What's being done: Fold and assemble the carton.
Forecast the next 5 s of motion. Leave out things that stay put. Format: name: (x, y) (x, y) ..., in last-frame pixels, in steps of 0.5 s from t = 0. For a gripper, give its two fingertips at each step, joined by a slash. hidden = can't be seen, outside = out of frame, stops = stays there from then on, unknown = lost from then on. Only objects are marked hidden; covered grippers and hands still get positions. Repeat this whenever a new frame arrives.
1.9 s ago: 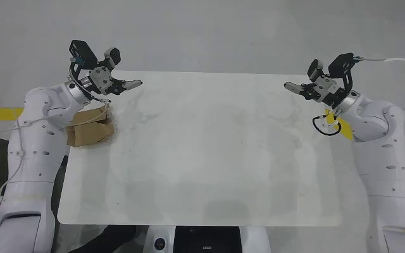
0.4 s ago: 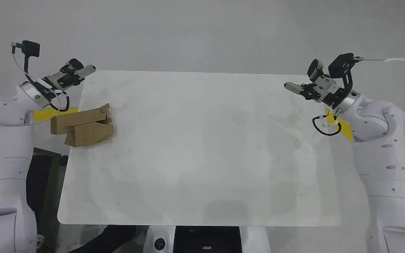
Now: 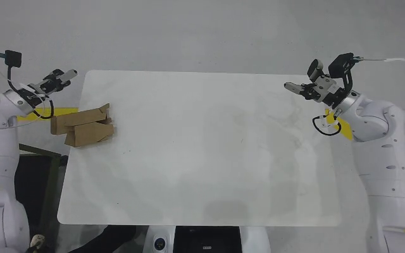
brown cardboard carton: (85, 125) (85, 125) (85, 125) (85, 125) (85, 126) (91, 105) (110, 89) (136, 91) (160, 98) (170, 105) (172, 106)
robot's left gripper: (65, 76)/(75, 72) (43, 92)/(57, 84) (43, 117)/(64, 110) (44, 124)/(65, 117) (56, 121)/(63, 119) (57, 93)/(57, 93) (75, 73)/(75, 73) (105, 76)/(105, 76) (133, 79)/(133, 79) (147, 85)/(147, 85) (148, 86)/(148, 86)

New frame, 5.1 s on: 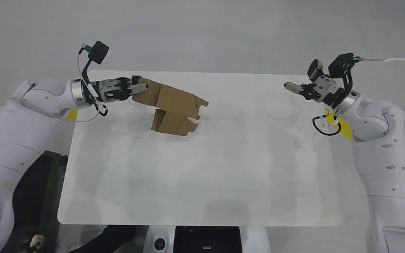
brown cardboard carton: (172, 106) (182, 123) (194, 132) (203, 136) (208, 137) (208, 138) (207, 123) (210, 108) (215, 93) (216, 88) (216, 89)
robot's left gripper: (148, 86)/(148, 86) (162, 102)/(162, 102) (179, 112)/(179, 112) (192, 115)/(192, 115) (196, 113)/(196, 113) (195, 115)/(195, 115) (186, 83)/(183, 110) (179, 81)/(176, 113) (188, 92)/(185, 124) (196, 101)/(194, 120) (195, 108)/(195, 108)
robot's right gripper: (285, 86)/(308, 64) (262, 101)/(277, 76) (239, 116)/(244, 89) (220, 133)/(220, 104) (213, 144)/(210, 114) (206, 132)/(205, 129) (207, 122)/(207, 122) (224, 88)/(223, 87) (229, 78)/(229, 77) (226, 78)/(226, 78) (226, 82)/(225, 79)

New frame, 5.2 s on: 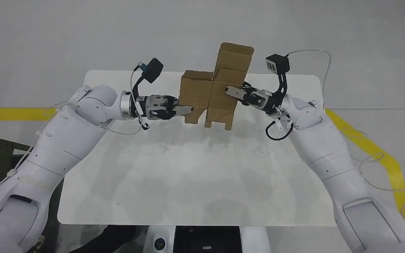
brown cardboard carton: (216, 89) (217, 105) (217, 120) (218, 136) (219, 134) (230, 106) (231, 96) (229, 93) (227, 94) (225, 95) (223, 95)
robot's left gripper: (193, 109)/(193, 109) (190, 123)/(190, 123) (191, 143)/(191, 143) (195, 148)/(195, 148) (196, 144)/(196, 145) (189, 110)/(182, 123) (195, 103)/(184, 111) (197, 106)/(186, 112) (192, 98)/(181, 104) (192, 96)/(180, 98) (194, 100)/(191, 100)
robot's right gripper: (229, 90)/(222, 81) (241, 108)/(234, 102) (245, 117)/(240, 110) (234, 124)/(231, 118) (230, 120)/(230, 120) (246, 94)/(246, 94) (245, 87)/(245, 87) (244, 83)/(244, 83) (240, 84)/(240, 84) (237, 85)/(237, 84) (236, 85)/(236, 84)

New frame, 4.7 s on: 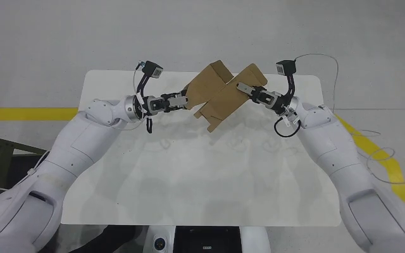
brown cardboard carton: (224, 95) (222, 96) (219, 95) (212, 100) (206, 111) (208, 119) (209, 122) (210, 122) (212, 123) stops
robot's left gripper: (193, 98)/(184, 100) (193, 100)/(191, 100) (193, 99)/(193, 99) (195, 105)/(195, 105) (193, 115)/(193, 115) (196, 123)/(196, 123) (197, 128)/(197, 128) stops
robot's right gripper: (237, 84)/(237, 84) (234, 85)/(234, 85) (234, 86)/(234, 85) (251, 96)/(250, 88) (244, 115)/(237, 102) (226, 129)/(222, 114) (224, 126)/(221, 113) (214, 126)/(213, 117) (213, 124)/(212, 117) (213, 126)/(212, 119) (213, 129)/(212, 117)

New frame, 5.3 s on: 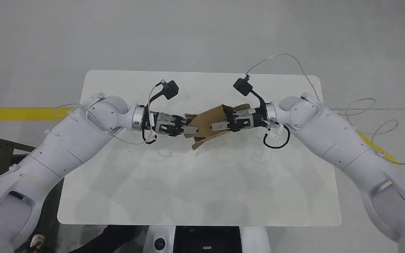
brown cardboard carton: (215, 124) (216, 124) (218, 124) (218, 121) (215, 119) (215, 118) (222, 116) (220, 119) (218, 122) (218, 121) (221, 113)
robot's left gripper: (198, 130)/(198, 130) (197, 132)/(197, 133) (195, 124)/(196, 136) (197, 121)/(192, 138) (200, 123)/(192, 140) (202, 121)/(196, 140) (198, 119)/(192, 135) (196, 116)/(191, 131) (196, 116)/(191, 131) (198, 121)/(193, 137) (200, 125)/(195, 141)
robot's right gripper: (211, 128)/(210, 121) (209, 127)/(209, 124) (209, 123)/(209, 123) (210, 119)/(210, 119) (204, 118)/(204, 118) (201, 118)/(201, 118) (214, 115)/(214, 115) (206, 132)/(206, 132) (206, 129)/(206, 129) (212, 118)/(212, 118) (214, 110)/(214, 110)

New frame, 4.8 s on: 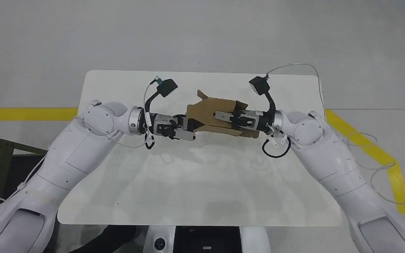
brown cardboard carton: (221, 116) (222, 108) (218, 104) (221, 107) (224, 110) (223, 117) (216, 123) (212, 125) (208, 128) (204, 130) (204, 130)
robot's left gripper: (198, 122)/(193, 138) (202, 129)/(197, 146) (203, 129)/(197, 146) (202, 127)/(196, 144) (193, 117)/(188, 134) (173, 104)/(174, 120) (175, 104)/(183, 122) (180, 106)/(186, 124) (182, 106)/(188, 124) (183, 105)/(188, 123) (183, 104)/(187, 121)
robot's right gripper: (214, 114)/(214, 114) (216, 104)/(216, 104) (209, 110)/(209, 109) (205, 112)/(205, 111) (220, 109)/(220, 109) (222, 118)/(222, 118) (214, 124)/(214, 124) (207, 128)/(207, 127) (201, 133)/(201, 133) stops

